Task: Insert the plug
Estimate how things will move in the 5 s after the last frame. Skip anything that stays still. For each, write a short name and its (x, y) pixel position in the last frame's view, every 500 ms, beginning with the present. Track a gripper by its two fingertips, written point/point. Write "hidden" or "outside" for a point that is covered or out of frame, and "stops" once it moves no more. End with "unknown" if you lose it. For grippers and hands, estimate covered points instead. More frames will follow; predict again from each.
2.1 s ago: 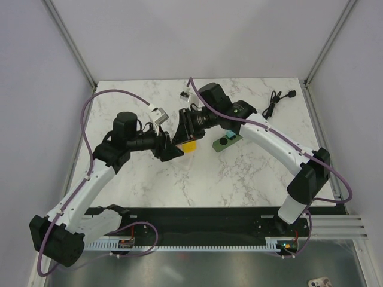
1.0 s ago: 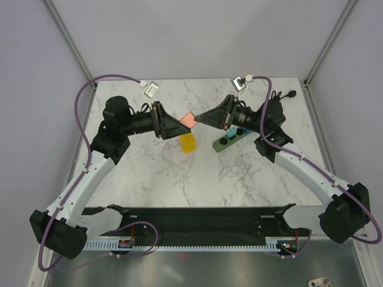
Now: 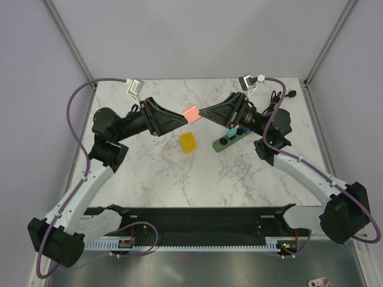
pink plug: (191, 114) (188, 118) (188, 118) (188, 116) (176, 119) (168, 138) (169, 146) (170, 149) stops
robot's left gripper: (186, 117)/(187, 120) (185, 116)/(186, 119) (187, 117)/(187, 119) (188, 114)/(189, 115) (174, 117)/(177, 120) (166, 137)/(167, 141) (167, 147)/(168, 151) (170, 147)/(170, 151) stops
robot's right gripper: (200, 112)/(199, 111) (196, 117)/(194, 116) (194, 116)/(193, 116) (200, 119)/(197, 118) (214, 130)/(222, 125) (209, 146)/(220, 145) (209, 147)/(221, 146) (211, 148)/(223, 146) stops

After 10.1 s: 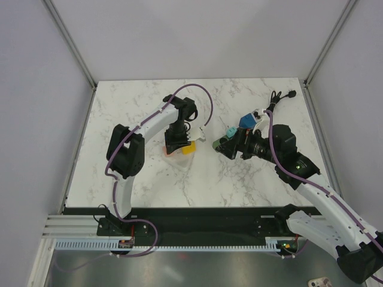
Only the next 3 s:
robot's left gripper: (169, 150)/(170, 154) (171, 155)/(171, 159) (171, 155)/(171, 158) (174, 147)/(175, 152) (173, 133)/(178, 148) (169, 126)/(177, 144) (169, 130)/(181, 150)
robot's right gripper: (217, 147)/(230, 145) (217, 147)/(231, 145) (218, 146)/(232, 144) (220, 144)/(234, 142) (221, 139)/(235, 137) (223, 141)/(239, 140) (231, 133)/(249, 135)

